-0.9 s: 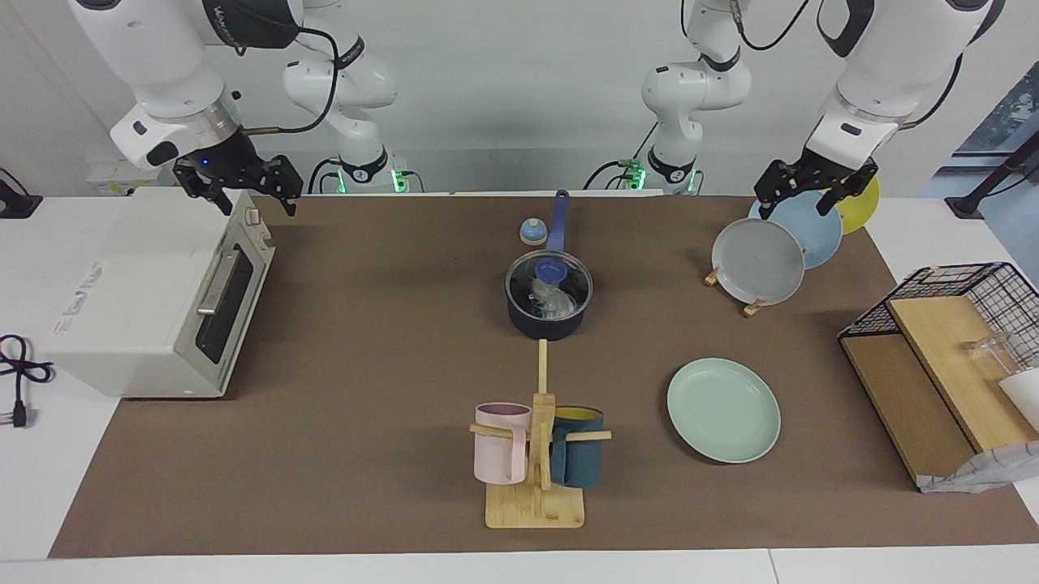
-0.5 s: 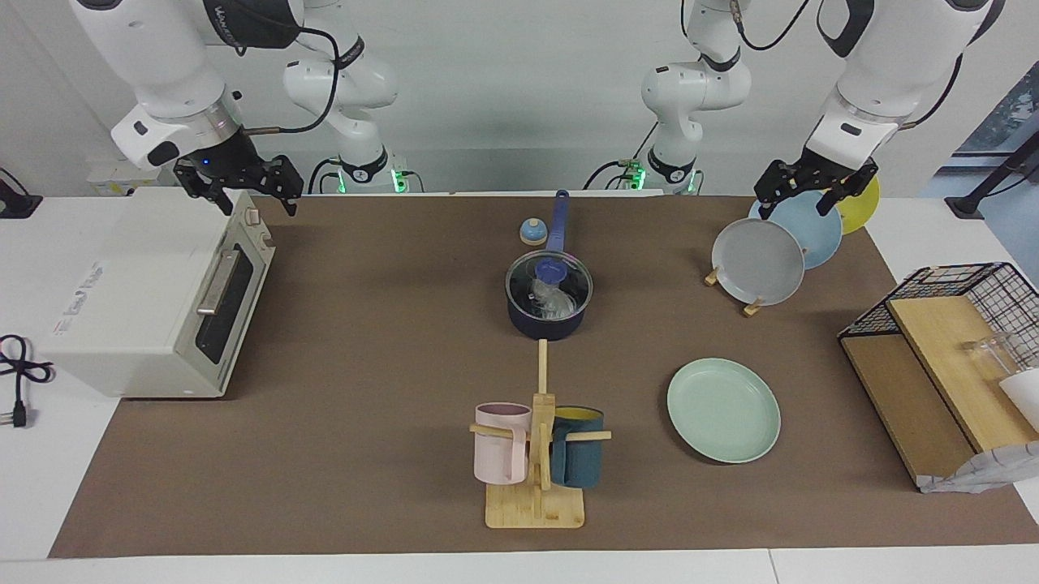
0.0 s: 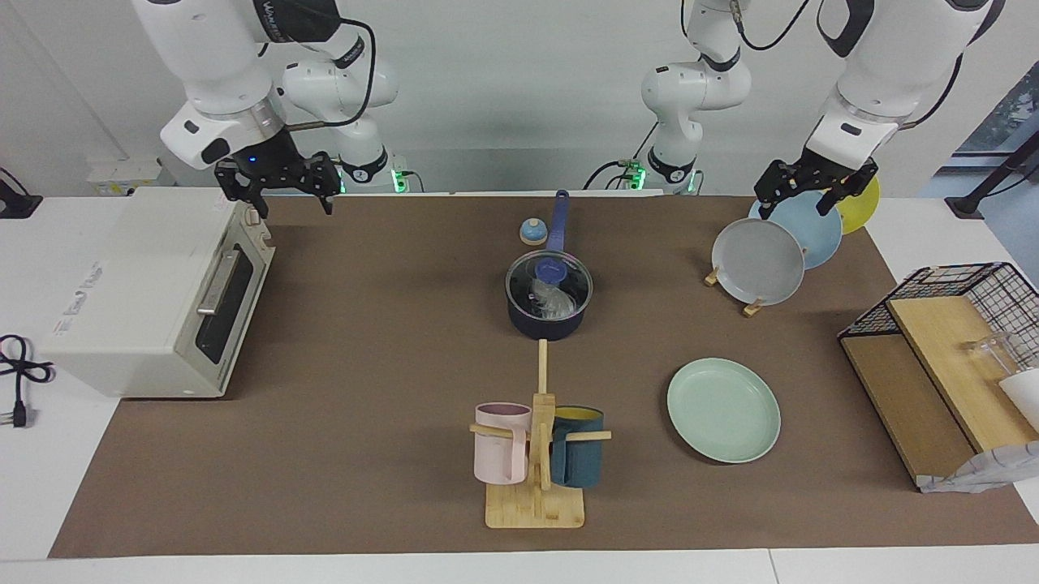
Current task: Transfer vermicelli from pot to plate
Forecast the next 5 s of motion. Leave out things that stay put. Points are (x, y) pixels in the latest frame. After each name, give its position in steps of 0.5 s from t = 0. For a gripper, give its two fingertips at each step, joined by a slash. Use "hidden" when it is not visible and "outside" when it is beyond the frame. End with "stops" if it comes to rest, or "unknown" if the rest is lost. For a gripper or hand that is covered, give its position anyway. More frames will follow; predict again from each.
glass lid with blue knob: (549, 284) (549, 284) (549, 284) (549, 284) (549, 284) (549, 284) (546, 286) (501, 299) (382, 330) (336, 344) (338, 343)
robot's left gripper: (768, 215)/(821, 210) (768, 215)/(821, 210) (768, 215)/(822, 210) (768, 215)/(822, 210) (768, 215)/(822, 210) (768, 215)/(822, 210) (769, 215)/(822, 211) (768, 219)/(823, 215) (683, 230)/(739, 232) (560, 267)/(608, 270) (543, 278)/(590, 282)
robot's right gripper: (267, 215)/(327, 211) (376, 212)/(432, 209) (500, 241)/(552, 240) (532, 266)/(579, 265) (530, 281)/(575, 281) (533, 282)/(572, 282) (534, 283)/(565, 284) (493, 291)/(527, 289) (356, 334)/(392, 326) (311, 354)/(344, 344) (321, 346)/(352, 337)

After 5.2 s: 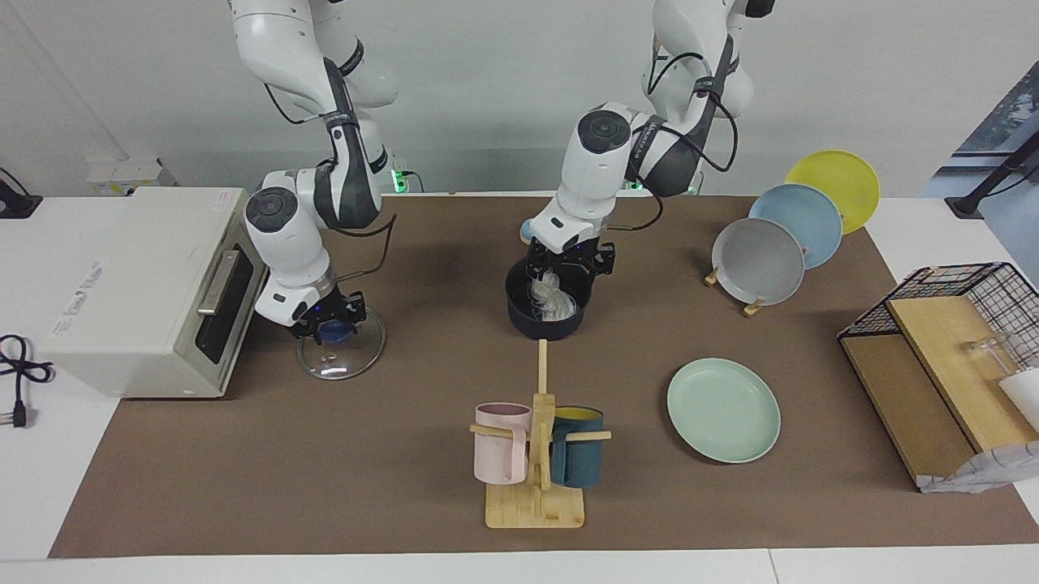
white vermicelli bundle: (552, 298) (552, 298) (552, 299) (550, 302) (561, 294) (603, 286) (718, 328) (734, 386) (725, 406) stops
robot's left gripper: (542, 280)/(587, 284) (526, 285)/(570, 287) (523, 293)/(564, 291) (532, 298)/(550, 297) (542, 291)/(551, 290) (592, 256)/(602, 256) (716, 307)/(726, 308) (729, 369)/(739, 370) (723, 384)/(737, 385) (725, 360)/(776, 365) (742, 283)/(796, 285)
robot's right gripper: (322, 345)/(355, 336) (297, 324)/(346, 311) (250, 236)/(309, 228) (240, 213)/(299, 206) (224, 215)/(283, 210) stops

